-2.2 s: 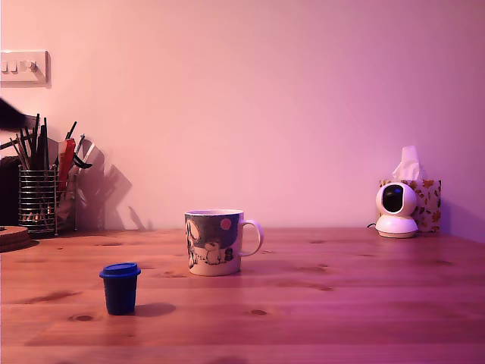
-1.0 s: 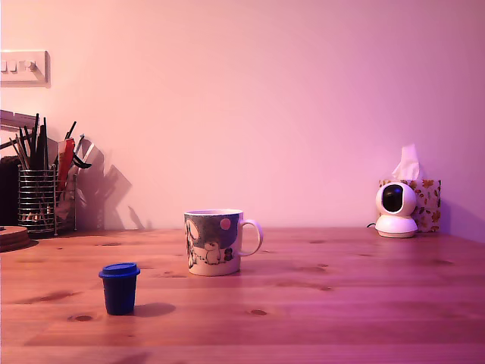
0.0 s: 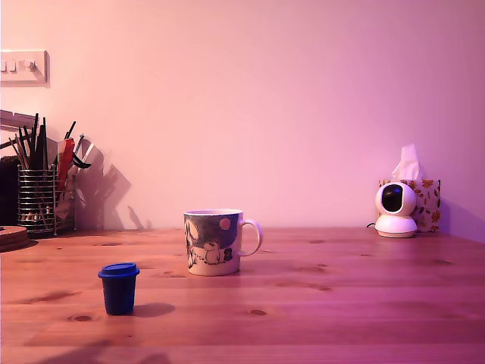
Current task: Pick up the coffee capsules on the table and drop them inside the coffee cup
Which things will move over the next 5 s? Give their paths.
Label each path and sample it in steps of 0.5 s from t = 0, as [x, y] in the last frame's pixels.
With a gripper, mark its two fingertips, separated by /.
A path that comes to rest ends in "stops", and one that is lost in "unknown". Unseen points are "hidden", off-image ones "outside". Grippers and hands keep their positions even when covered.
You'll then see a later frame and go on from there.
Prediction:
blue coffee capsule: [119, 289] [119, 289] [119, 289] [119, 289] [119, 289] [119, 289] [119, 289] [119, 289] [119, 289] [121, 285] [124, 278]
gripper: outside/[14, 197] [3, 253]/[30, 262] [45, 252]/[66, 269] [80, 245]/[105, 259] [91, 255]/[112, 266] [98, 273]/[118, 285] [107, 286]/[127, 301] [121, 283]/[141, 296] [133, 287]/[153, 297] [132, 296]/[151, 305] [136, 297]/[146, 302]

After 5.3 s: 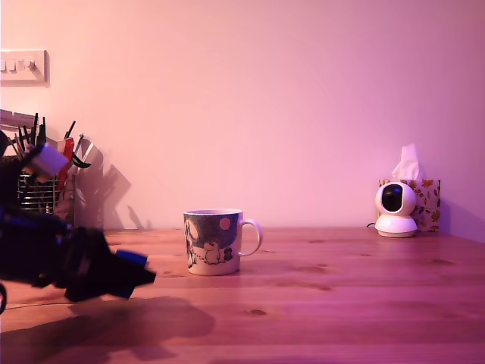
blue coffee capsule: [126, 274] [132, 257] [139, 219] [163, 189] [190, 174] [195, 177] [196, 180] [198, 180] [199, 184] hidden hidden
gripper: [144, 275]/[154, 278] [148, 266]/[157, 268] [154, 215]/[163, 215] [178, 188]/[188, 186] [203, 179]/[212, 175] [207, 183]/[218, 180] [205, 191]/[216, 190] [208, 184]/[220, 183] [204, 196]/[216, 195] [203, 195]/[219, 195] [200, 193]/[227, 195]

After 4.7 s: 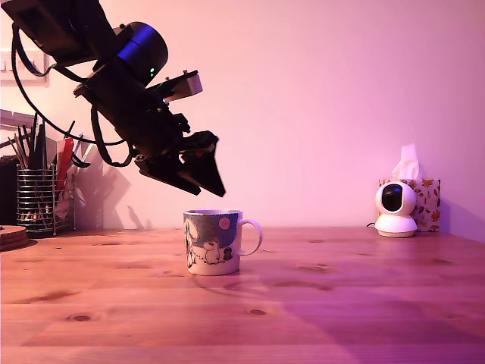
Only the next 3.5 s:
gripper: [201, 194]/[225, 195] [199, 194]/[226, 196] [190, 192]/[197, 192] [146, 151]/[146, 151] [80, 149]/[81, 149] [32, 142]/[33, 142] outside outside

